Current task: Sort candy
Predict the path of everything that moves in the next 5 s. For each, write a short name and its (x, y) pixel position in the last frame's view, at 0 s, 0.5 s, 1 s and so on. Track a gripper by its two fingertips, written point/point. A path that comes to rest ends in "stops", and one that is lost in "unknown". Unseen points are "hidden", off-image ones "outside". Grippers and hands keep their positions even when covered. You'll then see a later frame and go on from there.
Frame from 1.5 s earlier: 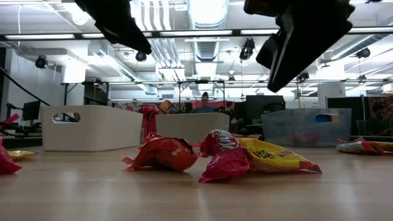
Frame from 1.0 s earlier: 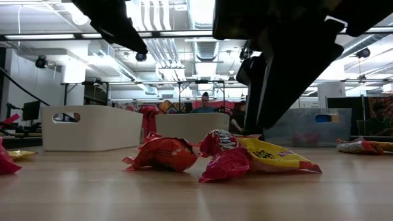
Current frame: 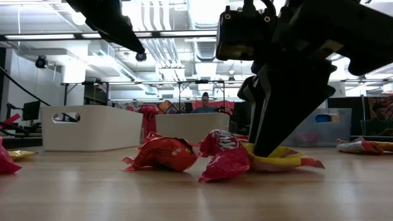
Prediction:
yellow candy packet: (276, 158) (257, 114) (237, 71) (216, 86) (209, 103) hidden hidden hidden hidden hidden hidden
pink candy packet: (226, 165) (231, 157) (236, 149) (226, 152) stops
robot's left gripper: (141, 51)/(139, 48) (141, 51)/(139, 48) (136, 56)/(133, 54) (129, 66)/(125, 67) (124, 70)/(122, 70) (124, 69)/(123, 69) (126, 67)/(125, 66) (142, 73)/(141, 73) (154, 78)/(153, 77) (159, 99)/(159, 98) (161, 124)/(161, 125)
robot's right gripper: (258, 156)/(253, 155) (250, 152)/(250, 152) (228, 69)/(228, 69) (208, 82)/(208, 82) (211, 104)/(211, 104) (210, 105)/(212, 105) (208, 101)/(212, 102) (212, 68)/(215, 71) (229, 53)/(231, 59) (230, 53)/(232, 58) (230, 56)/(232, 61)

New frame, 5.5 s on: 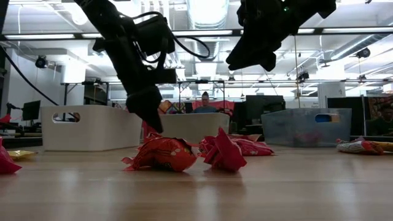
red candy packet: (157, 141) (157, 141) (157, 141) (157, 141) (157, 141) (157, 141) (156, 141) (154, 141) (153, 130) (142, 90) (106, 96)
robot's left gripper: (159, 128)/(159, 130) (158, 131)/(159, 132) (157, 134)/(158, 136) (156, 141)/(157, 142) (161, 130)/(161, 130) (159, 114)/(158, 114) (164, 127)/(158, 131) (161, 137)/(158, 141) (156, 135)/(156, 135) (145, 77)/(145, 77) (114, 96)/(114, 96)

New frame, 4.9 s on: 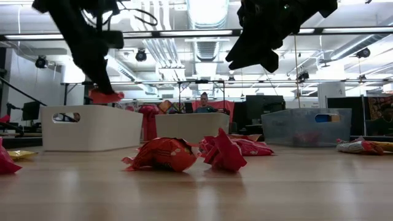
robot's left gripper: (110, 93)/(110, 93) (112, 103)/(113, 103) (136, 79)/(136, 78) (148, 66)/(148, 65) (149, 70)/(148, 70) (150, 69)/(149, 68) (151, 68)/(150, 67) (151, 68)/(150, 67) (151, 68)/(150, 67) (154, 63)/(154, 62) (155, 60)/(155, 57)
robot's right gripper: (227, 60)/(229, 67) (222, 40)/(224, 49) (307, 59)/(313, 69) outside (385, 49)/outside outside outside outside outside (327, 47)/(327, 47) (267, 49)/(267, 49)

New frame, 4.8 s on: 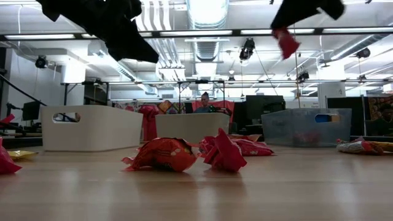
pink candy packet: (286, 42) (296, 73) (306, 104) (310, 125) (312, 137) stops
robot's left gripper: (156, 60)/(156, 58) (147, 64)/(147, 60) (142, 59)/(141, 54) (139, 57)/(139, 52) (110, 68)/(109, 61) outside outside outside outside outside (6, 147)/outside
robot's right gripper: (273, 31)/(273, 31) (279, 73)/(279, 73) (296, 101)/(297, 100) (293, 104)/(298, 102) (273, 87)/(277, 86) (253, 70)/(256, 71) (253, 72)/(256, 73) (252, 72)/(255, 73) (251, 72)/(255, 73) stops

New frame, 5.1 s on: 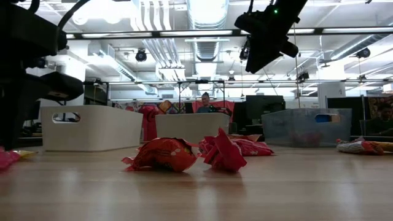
pink candy packet: (5, 158) (18, 149) (67, 93) (129, 48) (139, 49) (142, 49) (147, 50) (198, 62) (296, 95) (305, 112) (303, 129)
robot's left gripper: (6, 148)/outside (14, 139)/(14, 139) (73, 85)/(73, 85) (124, 40)/(124, 40) (138, 39)/(138, 39) (138, 40)/(138, 40) (138, 39)/(139, 39) (135, 25)/(137, 23) (122, 20)/(120, 15) (121, 22)/(119, 17) (131, 16)/(130, 8)
robot's right gripper: (248, 71)/(252, 72) (248, 70)/(252, 72) (242, 67)/(245, 68) (190, 25)/(192, 29) (157, 29)/(167, 38) (151, 46)/(158, 51) (153, 47)/(154, 47) (201, 56)/(201, 57) (302, 87)/(304, 86) (300, 92)/(308, 89) (270, 83)/(279, 83)

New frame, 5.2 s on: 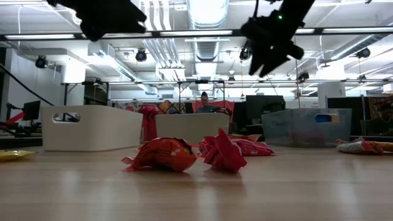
red candy packet: hidden hidden hidden hidden hidden (158, 144) (147, 129) (118, 107) (96, 94) (103, 109) hidden
robot's left gripper: (144, 30)/(145, 21) (158, 69)/(164, 63) (168, 107)/(176, 107) (166, 131)/(175, 135) (164, 143)/(171, 150) (166, 145)/(168, 146) (170, 119)/(171, 120) (136, 72)/(137, 72) (106, 97)/(107, 97) (111, 110)/(113, 111) (117, 103)/(122, 104)
robot's right gripper: (252, 74)/(260, 76) (246, 71)/(254, 74) (245, 70)/(253, 73) (246, 70)/(253, 73) (243, 69)/(251, 72) stops

